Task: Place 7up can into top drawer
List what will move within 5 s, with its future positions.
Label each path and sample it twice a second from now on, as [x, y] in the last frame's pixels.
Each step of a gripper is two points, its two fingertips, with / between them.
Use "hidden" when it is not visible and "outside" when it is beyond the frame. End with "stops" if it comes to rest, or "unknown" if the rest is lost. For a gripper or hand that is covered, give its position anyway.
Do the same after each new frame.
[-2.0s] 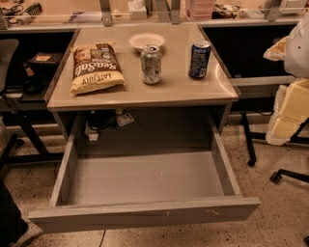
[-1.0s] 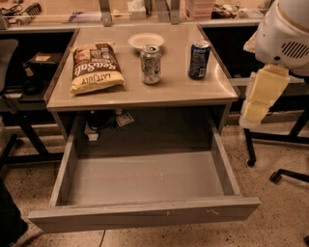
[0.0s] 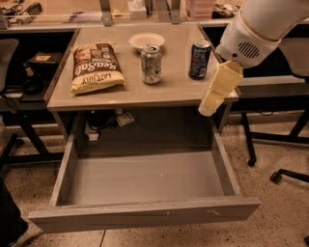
robot gripper: [205, 112]/[218, 51] [200, 112]/[215, 54] [184, 109]/[208, 56] [173, 100]/[198, 51] [168, 96]/[194, 50] [149, 85]/[176, 43] [137, 74]/[163, 36] [135, 71]/[161, 35] [132, 68]/[158, 35] [130, 66]/[157, 35] [128, 67]/[156, 37]

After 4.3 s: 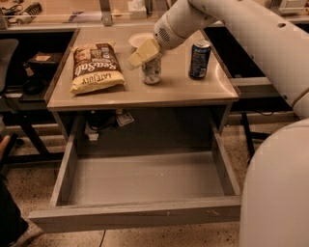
silver 7up can: [151, 65] [151, 65] [151, 65] [149, 66] [147, 68] [148, 67] [153, 65] [165, 75] [176, 88] [183, 99] [182, 109]
robot gripper: [130, 66]/[157, 34] [129, 67]/[156, 36] [127, 67]/[155, 39] [129, 66]/[154, 45] [133, 64]/[152, 50] [135, 62]/[154, 50] [139, 60]/[159, 47] [150, 70]/[170, 57] [160, 82]/[181, 68] [166, 93]/[188, 78] [166, 102]/[187, 87]

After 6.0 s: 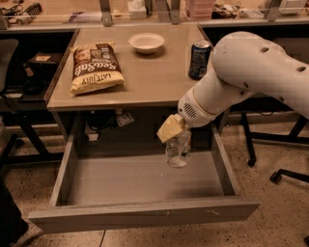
silver 7up can: [178, 147] [173, 153] [168, 154] [164, 156] [163, 158] [163, 160] [165, 162] [166, 163] stops
robot gripper: [161, 139]/[182, 126] [156, 144]/[177, 132] [152, 145]/[172, 134] [150, 147]/[169, 136] [149, 149]/[168, 138] [150, 151]/[169, 140] [152, 151]/[170, 141] [153, 152]/[172, 143] [155, 153]/[173, 144] stops

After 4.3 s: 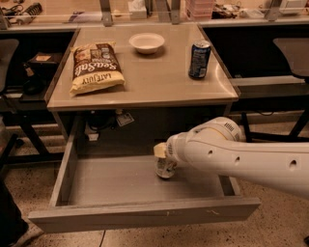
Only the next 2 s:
robot gripper: [156, 153]/[174, 144] [156, 154]/[174, 144] [155, 154]/[174, 144] [152, 154]/[175, 142] [140, 154]/[178, 135]

